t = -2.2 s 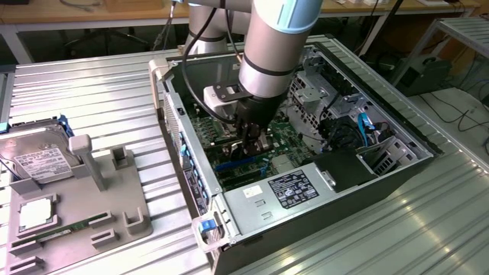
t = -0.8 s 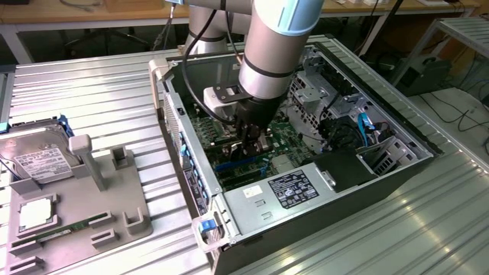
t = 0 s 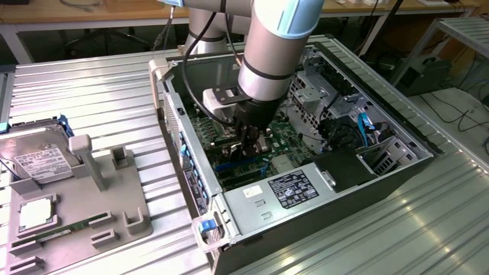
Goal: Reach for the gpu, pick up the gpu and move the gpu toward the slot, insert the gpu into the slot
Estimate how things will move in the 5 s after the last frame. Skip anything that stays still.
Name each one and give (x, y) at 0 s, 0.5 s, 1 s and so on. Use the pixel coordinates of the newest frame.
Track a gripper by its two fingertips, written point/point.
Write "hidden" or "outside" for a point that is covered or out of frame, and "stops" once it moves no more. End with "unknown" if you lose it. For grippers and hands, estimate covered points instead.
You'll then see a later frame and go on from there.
gripper: (238, 150)/(241, 156) (238, 151)/(241, 158) (237, 153)/(240, 160) (237, 153)/(240, 160) (236, 154)/(239, 161) (236, 154)/(239, 161) (236, 154)/(239, 161) (236, 148)/(241, 158) (238, 143)/(243, 153) (239, 138)/(244, 148) (240, 140)/(243, 146)

